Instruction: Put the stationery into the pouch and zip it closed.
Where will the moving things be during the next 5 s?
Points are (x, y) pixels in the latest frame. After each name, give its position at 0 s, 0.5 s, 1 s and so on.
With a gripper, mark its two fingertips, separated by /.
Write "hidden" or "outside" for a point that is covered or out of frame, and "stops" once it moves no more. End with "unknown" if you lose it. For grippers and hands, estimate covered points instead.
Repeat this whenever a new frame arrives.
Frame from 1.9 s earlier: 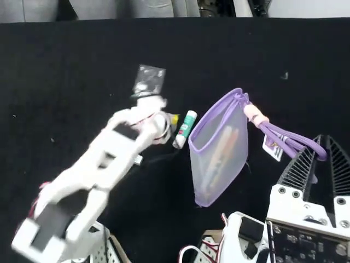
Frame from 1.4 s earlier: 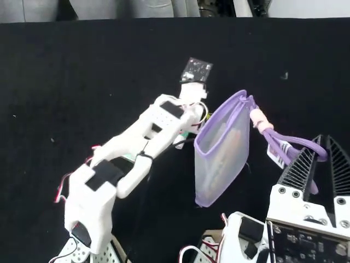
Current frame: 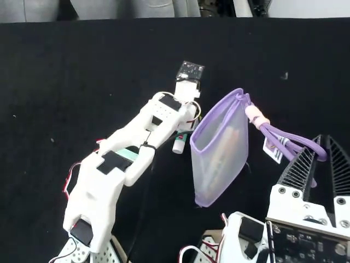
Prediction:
purple mesh zipper pouch: (220, 147) (220, 147) (228, 154) (220, 147) (220, 147) (220, 147) (221, 147) (222, 147) (223, 148) stops
green and white glue stick: (182, 133) (183, 133) (190, 117) (176, 72) (162, 110) (178, 127) (202, 131) (202, 127) (195, 118) (194, 117) (195, 113)
left gripper: (177, 129)/(196, 129) (182, 123)/(200, 124) (189, 104)/(208, 105) (177, 38)/(198, 36) (166, 67)/(189, 74) (183, 88)/(203, 100) (207, 101)/(225, 115) (205, 97)/(222, 111) (196, 87)/(214, 100) (192, 88)/(210, 100) (192, 84)/(210, 94)
right gripper: (321, 135)/(329, 135) (321, 135)/(329, 135) (321, 135)/(329, 135) (321, 135)/(329, 135) (321, 135)/(329, 135) (322, 135)/(330, 135) (322, 135)/(331, 135) (321, 135)/(329, 136) (320, 139)/(328, 140) (319, 146)/(328, 147) (319, 147)/(328, 147)

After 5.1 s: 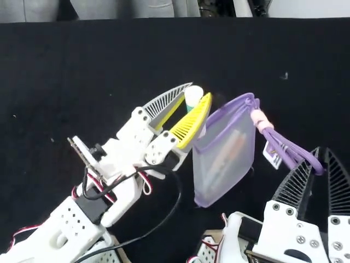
green and white glue stick: (196, 112) (208, 114) (215, 117) (215, 122) (216, 147) (217, 171) stops
left gripper: (192, 83)/(211, 93) (208, 84)/(226, 95) (218, 88)/(235, 100) (220, 96)/(235, 106) (210, 99)/(228, 109) (176, 95)/(198, 103) (82, 87)/(106, 80) (94, 131)/(111, 127) (111, 134)/(110, 145) (125, 137)/(110, 158) (127, 138)/(114, 156)

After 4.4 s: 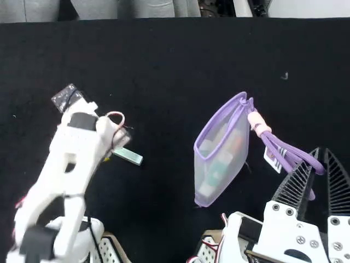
purple mesh zipper pouch: (221, 148) (221, 148) (221, 148) (221, 148) (221, 148) (250, 178) (244, 174) (227, 159) (174, 151) (178, 149) (178, 150)
green and white glue stick: (217, 173) (217, 173) (217, 173) (217, 173) (217, 173) (230, 188) (228, 185) (221, 176) (191, 169) stops
mint green eraser: (127, 155) (130, 151) (132, 148) (134, 145) (131, 150) (110, 142) (98, 120) (89, 95) (91, 84) (138, 106) (151, 122)
left gripper: (125, 137)/(109, 159) (127, 138)/(113, 157) (128, 138)/(118, 155) (129, 139)/(122, 152) (127, 141)/(119, 152) (105, 133)/(98, 144) (91, 112)/(84, 124) (81, 88)/(74, 101) (82, 72)/(73, 85) (116, 77)/(121, 71) (136, 98)/(148, 98)
right gripper: (319, 147)/(326, 148) (319, 147)/(326, 148) (319, 147)/(326, 148) (319, 147)/(326, 148) (319, 147)/(326, 148) (338, 147)/(345, 150) (292, 99)/(299, 100) (227, 40)/(235, 37) (200, 39)/(207, 37) (201, 40)/(208, 37) (204, 35)/(210, 32)

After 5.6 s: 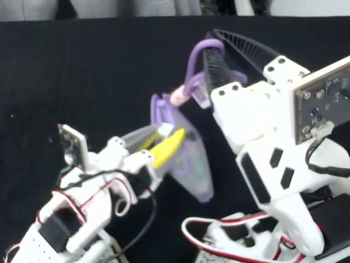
purple mesh zipper pouch: (181, 149) (176, 149) (178, 148) (185, 146) (200, 139) (194, 127) (175, 123) (176, 124) (198, 118) (157, 117) (166, 125)
green and white glue stick: (195, 168) (193, 168) (193, 167) (195, 166) (206, 157) (201, 145) (187, 141) (182, 141) (191, 137) (169, 141) (175, 144)
mint green eraser: (165, 140) (162, 153) (168, 160) (181, 157) (199, 151) (190, 137) (170, 135) (168, 130) (183, 113) (144, 128) (165, 131)
left gripper: (164, 124)/(184, 129) (84, 104)/(110, 94) (43, 90)/(71, 72) (52, 87)/(79, 70) (52, 87)/(79, 70) (52, 87)/(79, 70) (52, 87)/(79, 71) (53, 88)/(80, 71) (60, 89)/(88, 75) (79, 92)/(110, 85) (80, 93)/(112, 85)
right gripper: (208, 32)/(214, 30) (210, 23)/(216, 21) (230, 11)/(237, 10) (259, 0)/(266, 0) outside outside outside outside outside (140, 0)/(148, 0) outside

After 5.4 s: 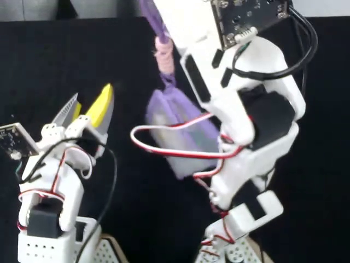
purple mesh zipper pouch: (184, 134) (166, 116) (155, 106) (154, 142) (185, 164) (161, 164) (139, 162) (134, 159) (132, 157) (135, 147) (123, 131)
green and white glue stick: (185, 147) (171, 135) (162, 128) (159, 148) (175, 167) (159, 175) (146, 178) (144, 171) (141, 170) (141, 176) hidden
mint green eraser: (192, 131) (183, 122) (174, 112) (175, 143) (186, 148) (160, 151) (143, 153) (140, 145) (143, 144) (153, 151) hidden
left gripper: (78, 93)/(109, 84) (77, 93)/(109, 84) (74, 93)/(106, 84) (48, 106)/(87, 98) (77, 127)/(117, 137) (101, 158)/(136, 183) (117, 169)/(149, 198) (110, 153)/(134, 165) (111, 144)/(128, 146) (124, 140)/(137, 145) (106, 137)/(116, 145)
right gripper: outside outside (164, 0)/(175, 0) (193, 30)/(201, 27) (200, 13)/(207, 8) (150, 6)/(158, 1) (113, 5)/(121, 0) (125, 7)/(133, 1) (177, 5)/(185, 1) (241, 0)/(249, 0) outside

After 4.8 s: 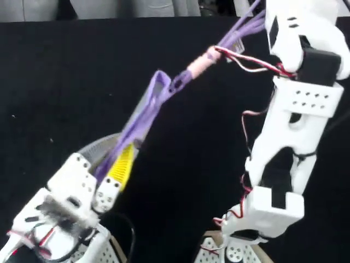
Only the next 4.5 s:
purple mesh zipper pouch: (133, 129) (109, 133) (109, 129) (126, 107) (157, 111) (149, 96) (148, 97) (147, 104) (147, 110) (146, 117)
green and white glue stick: hidden (97, 169) (102, 162) (119, 134) (148, 122) (137, 109) (138, 109) (137, 115) (135, 121) (134, 127)
mint green eraser: hidden (119, 141) (122, 138) (133, 119) (171, 116) (153, 110) (153, 110) (151, 117) (148, 124) (145, 131)
left gripper: (124, 133)/(133, 143) (79, 143)/(91, 148) (78, 133)/(90, 136) (105, 101)/(117, 106) (120, 99)/(151, 110) (73, 91)/(109, 93) (65, 98)/(101, 95) (72, 102)/(107, 102) (79, 107)/(113, 108) (86, 112)/(119, 115)
right gripper: outside outside outside outside (241, 8)/(248, 7) (178, 45)/(185, 44) (174, 77)/(182, 76) (168, 89)/(176, 88) (162, 102)/(170, 100) (156, 114)/(164, 112)

